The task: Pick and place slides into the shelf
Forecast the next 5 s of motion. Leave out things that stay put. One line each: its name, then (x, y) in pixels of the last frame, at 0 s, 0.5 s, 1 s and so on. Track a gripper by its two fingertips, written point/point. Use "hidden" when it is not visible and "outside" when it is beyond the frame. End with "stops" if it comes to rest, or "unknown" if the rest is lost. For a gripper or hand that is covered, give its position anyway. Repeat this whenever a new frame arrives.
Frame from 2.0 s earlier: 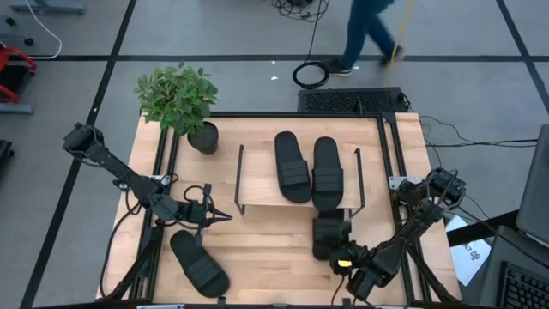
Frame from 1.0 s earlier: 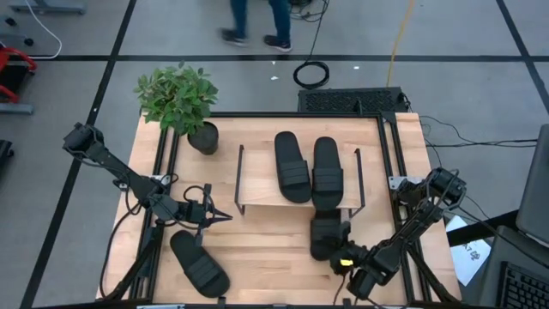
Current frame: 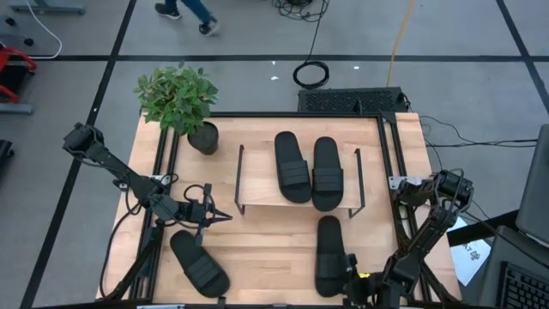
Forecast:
black slide sandal: (330, 256) (330, 256) (330, 256) (330, 256) (330, 256) (329, 259) (329, 240) (331, 236) (331, 235) (325, 227) (324, 227)
robot's right gripper: (336, 291)/(334, 286) (341, 274)/(338, 261) (342, 261)/(338, 246) (340, 267)/(335, 252) (336, 266)/(332, 257) (336, 269)/(335, 268) (334, 250)/(334, 249) (337, 249)/(337, 249) (333, 239)/(333, 238) (326, 225)/(326, 225) (329, 236)/(326, 229)

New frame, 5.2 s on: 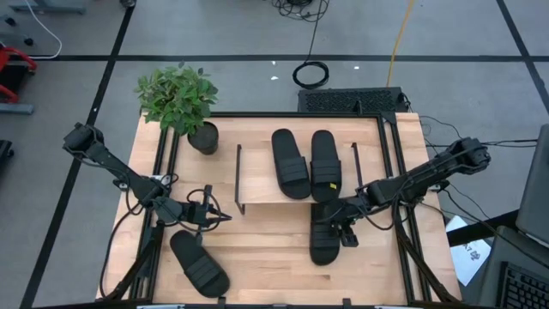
black slide sandal: (324, 227) (323, 231) (323, 233) (323, 233) (323, 233) (323, 233) (323, 233) (323, 233) (323, 227) (323, 221) (323, 215)
robot's right gripper: (328, 236)/(326, 225) (326, 243)/(322, 230) (328, 247)/(323, 234) (339, 261)/(334, 246) (340, 253)/(338, 243) (327, 248)/(327, 239) (329, 251)/(329, 237) (324, 253)/(325, 240) (321, 238)/(323, 226) (319, 228)/(320, 228) (321, 216)/(321, 216)

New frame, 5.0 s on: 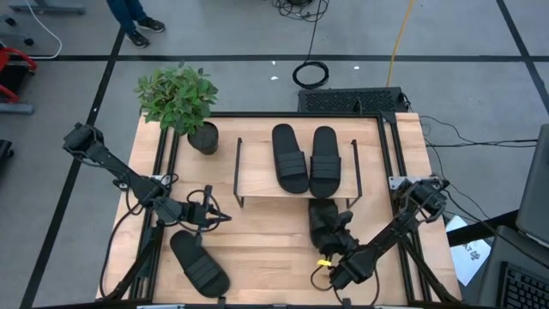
black slide sandal: (323, 215) (327, 205) (329, 197) (331, 190) stops
robot's right gripper: (321, 216)/(321, 216) (326, 209)/(326, 208) (329, 200)/(329, 200) (330, 195)/(330, 195) (330, 196)/(330, 194) (330, 202)/(333, 195) (332, 209)/(334, 200) (334, 234)/(335, 222) (340, 247)/(340, 246) (358, 180)/(358, 180) (370, 173)/(370, 173)

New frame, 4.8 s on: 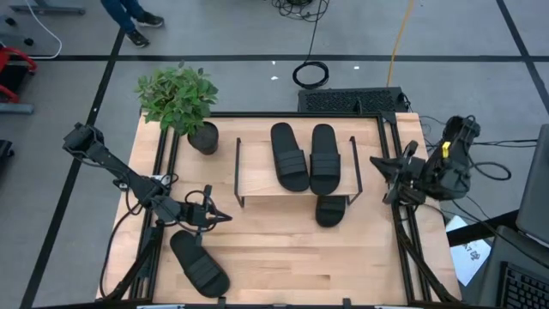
robot's left gripper: (232, 219)/(232, 220) (232, 219)/(232, 220) (232, 219)/(232, 220) (233, 203)/(233, 204) (227, 180)/(227, 181) (229, 171)/(229, 172) (233, 179)/(234, 180) (235, 181)/(236, 182) (230, 184)/(230, 185) (222, 209)/(223, 210) (212, 231)/(211, 231)
robot's right gripper: (371, 158)/(371, 158) (374, 189)/(374, 189) (378, 159)/(378, 159) (372, 154)/(372, 154) (362, 169)/(362, 169) (359, 172)/(359, 172) (358, 173)/(358, 173) (356, 176)/(356, 176) (356, 180)/(356, 180) (355, 191)/(355, 191) (351, 195)/(351, 195)

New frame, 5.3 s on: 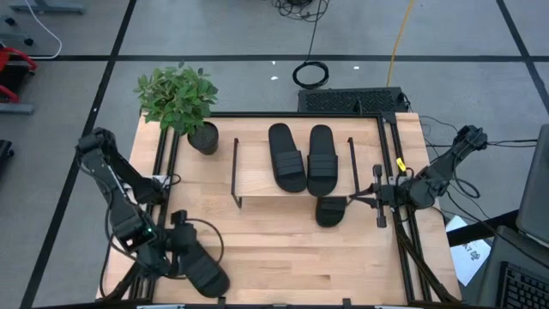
black slide sandal: (200, 264) (200, 264) (200, 264) (200, 264) (200, 264) (201, 264) (203, 263) (215, 262) (241, 267) (257, 266) (262, 254)
robot's left gripper: (201, 246)/(201, 247) (215, 264)/(216, 274) (216, 268)/(218, 285) (199, 264)/(203, 279) (194, 253)/(201, 267) (193, 257)/(201, 270) (210, 269)/(214, 281) (223, 282)/(223, 282) (251, 275)/(251, 275) (262, 290)/(262, 291) (267, 273)/(267, 273)
robot's right gripper: (349, 197)/(349, 197) (347, 199)/(347, 199) (345, 200)/(345, 200) (345, 200)/(345, 200) (343, 203)/(343, 203) (355, 222)/(355, 222) stops

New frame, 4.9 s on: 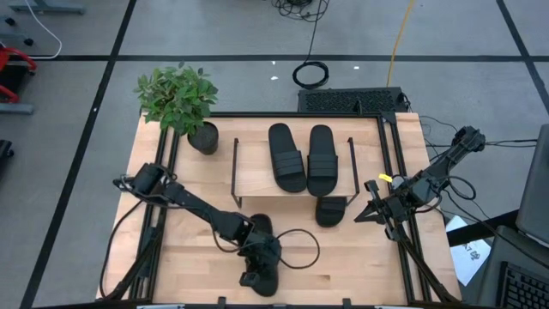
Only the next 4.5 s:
black slide sandal: (262, 255) (261, 248) (263, 250) (264, 251) (266, 252) (266, 252) (266, 252) (267, 251) (267, 251) (270, 244)
robot's left gripper: (267, 274)/(267, 275) (268, 265)/(267, 266) (272, 259)/(268, 271) (274, 251)/(267, 267) (264, 260)/(257, 278) (263, 271)/(261, 287) (262, 266)/(259, 283) (269, 264)/(265, 275) (270, 249)/(267, 261) (270, 250)/(270, 251)

